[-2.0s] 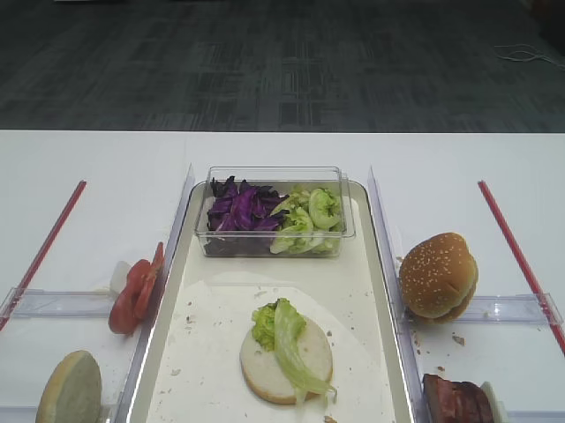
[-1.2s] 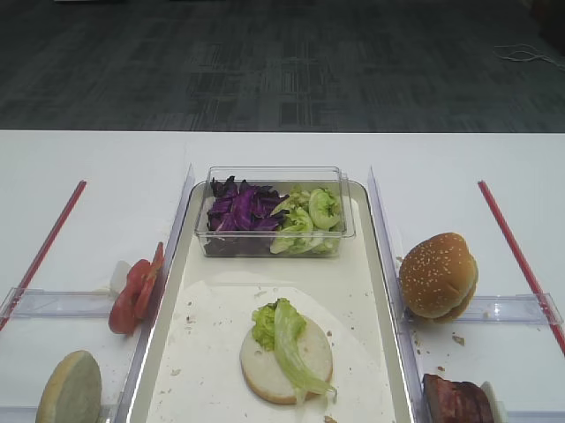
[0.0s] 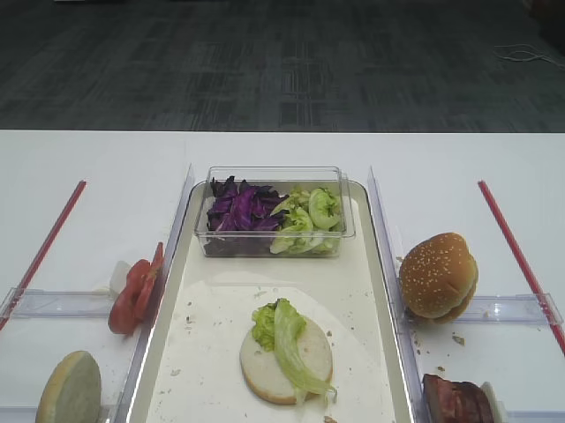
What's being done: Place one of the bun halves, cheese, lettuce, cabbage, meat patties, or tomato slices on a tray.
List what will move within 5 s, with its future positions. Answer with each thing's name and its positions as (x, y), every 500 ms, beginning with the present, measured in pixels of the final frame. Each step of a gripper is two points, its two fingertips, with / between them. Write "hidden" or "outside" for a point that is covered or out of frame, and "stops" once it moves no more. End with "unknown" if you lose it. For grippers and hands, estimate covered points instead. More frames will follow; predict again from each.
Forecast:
robot's left gripper: outside outside outside outside outside (6, 231)/(46, 231) (22, 227)/(61, 227) (126, 242)/(162, 244) (153, 261)/(186, 264) (151, 276)/(182, 281) (150, 277)/(170, 280)

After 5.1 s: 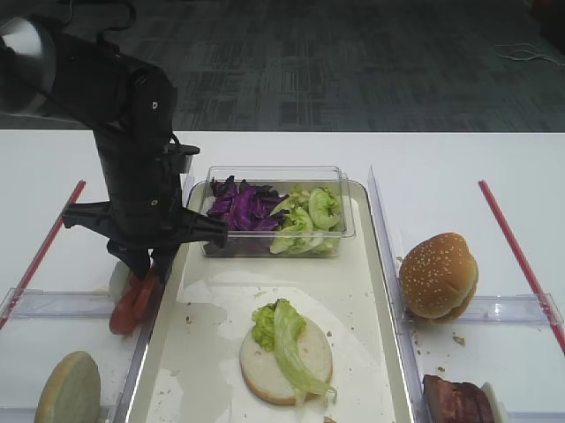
red tomato slice: (147, 286) (142, 281) (138, 266) (131, 243) (113, 253) (148, 267) (193, 280) (239, 293) (262, 313) (281, 333) (291, 350)
robot's left gripper: (150, 277)/(166, 279) (152, 272)/(153, 272) (144, 260)/(145, 261) (136, 234)/(137, 234) (121, 239)/(121, 239) (84, 295)/(85, 295) (144, 284)/(144, 284) (234, 291)/(234, 291) (288, 297)/(288, 297) (292, 326)/(292, 326) (294, 339)/(294, 339)

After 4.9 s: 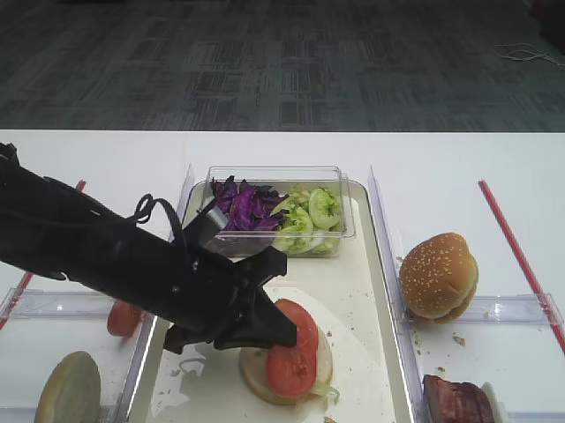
red tomato slice: (291, 348) (290, 361) (289, 364) (287, 365) stops
robot's left gripper: (294, 338)/(294, 338) (289, 349)/(309, 336) (287, 352)/(316, 336) (256, 356)/(290, 348) (204, 296)/(242, 298) (204, 227)/(242, 229) (144, 207)/(181, 210) (46, 184)/(84, 187) (8, 180)/(47, 182) outside/(14, 238) outside

